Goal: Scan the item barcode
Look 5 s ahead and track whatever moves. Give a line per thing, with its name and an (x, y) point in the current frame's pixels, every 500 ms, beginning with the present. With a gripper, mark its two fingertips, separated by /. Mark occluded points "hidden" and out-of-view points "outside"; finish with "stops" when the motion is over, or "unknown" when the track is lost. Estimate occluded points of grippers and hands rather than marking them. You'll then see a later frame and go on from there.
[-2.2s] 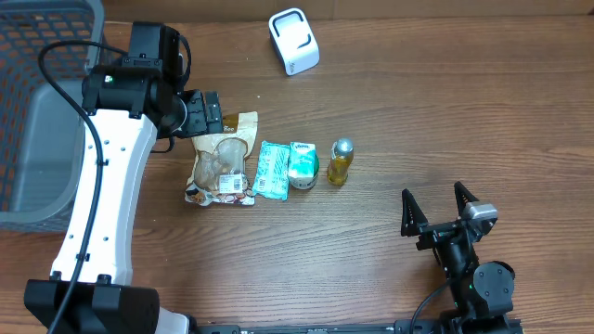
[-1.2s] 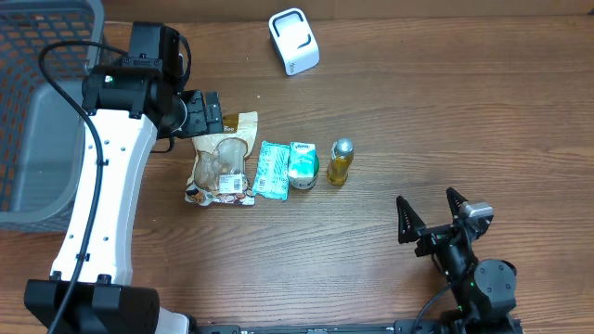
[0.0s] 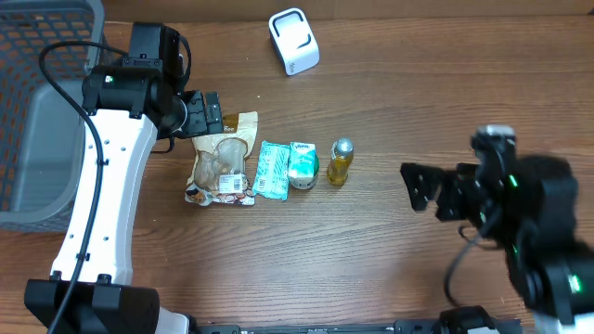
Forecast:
robot's right gripper: (404, 167)/(452, 166) (386, 165)/(430, 168) stops

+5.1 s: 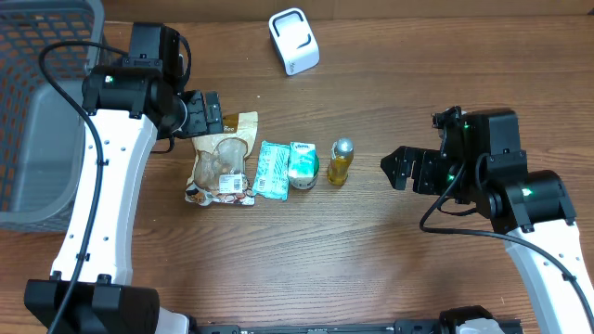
robot's right gripper: (386, 165)/(430, 168) (386, 165)/(430, 168) (385, 160)/(429, 163) (386, 162)/(417, 165) (351, 166)/(369, 168) (304, 180)/(326, 178) (291, 170)/(333, 168) (283, 169)/(303, 166) (273, 163)/(295, 157) (283, 165)/(299, 160) (291, 163)/(296, 161)

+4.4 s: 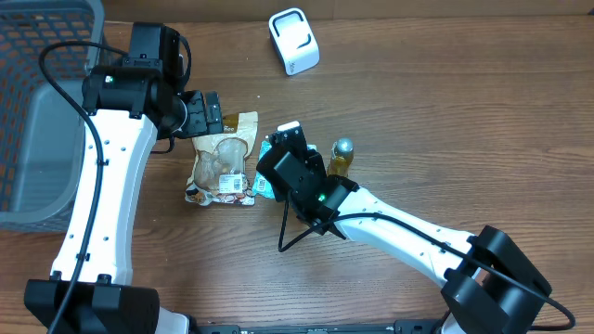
small teal tissue pack: (302, 161) (302, 161) hidden hidden (278, 219) (278, 220) (282, 218) (282, 217) (282, 217) (282, 217) hidden
robot's right gripper: (279, 166)/(300, 159) (288, 164)/(297, 160) (291, 162)/(291, 162) (272, 186)/(272, 186) (273, 212)/(273, 212) (276, 217)/(276, 217) (292, 215)/(296, 215) (287, 216)/(307, 217) (281, 201)/(306, 199) (271, 211)/(299, 206) (274, 221)/(302, 215)

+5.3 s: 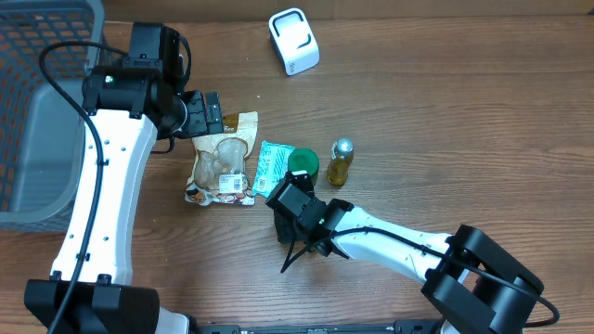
robot's right gripper: (281, 222)/(299, 219) (290, 221)/(293, 221) (301, 219)/(306, 219) (291, 219)/(312, 217) (285, 219)/(317, 216) (274, 207)/(311, 203) (278, 183)/(325, 180) (315, 162)/(366, 165) (346, 133)/(392, 147) (333, 151)/(379, 159) (324, 155)/(369, 159)

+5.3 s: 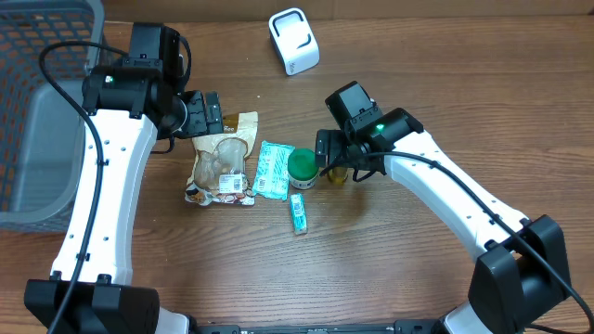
yellow bottle with silver cap: (341, 162) (341, 162) (343, 162) (356, 160) stops
robot's right gripper: (322, 153)/(367, 156) (326, 153)/(370, 156) (338, 153)/(357, 155) (354, 149)/(368, 150) (341, 147)/(385, 153) stops

